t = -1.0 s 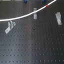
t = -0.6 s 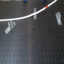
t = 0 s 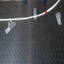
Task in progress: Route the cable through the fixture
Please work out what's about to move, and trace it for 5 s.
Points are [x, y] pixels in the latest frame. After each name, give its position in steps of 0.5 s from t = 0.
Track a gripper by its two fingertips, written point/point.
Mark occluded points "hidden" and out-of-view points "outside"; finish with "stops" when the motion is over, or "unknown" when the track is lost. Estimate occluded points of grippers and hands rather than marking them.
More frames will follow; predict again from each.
white cable with red band: [32, 17] [32, 17] [33, 15] [33, 16] [33, 16] [32, 17] [32, 18] [32, 18] [32, 18] [32, 18] [32, 17]
robot gripper: outside outside [60, 3]/[59, 1] [57, 7]/[57, 5] [54, 11]/[54, 9] [52, 12]/[52, 11] [51, 13]/[51, 11] [50, 13]/[50, 11] [49, 13]/[49, 11] [47, 13]/[47, 11] [47, 13]/[47, 11]

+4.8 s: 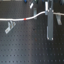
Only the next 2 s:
white cable with red band: [32, 18] [32, 17] [32, 19] [32, 20] [32, 20]
robot gripper: [47, 14]/[47, 12] [47, 13]/[47, 11] [46, 19]/[46, 17] [47, 18]/[47, 16] [47, 20]/[47, 18]

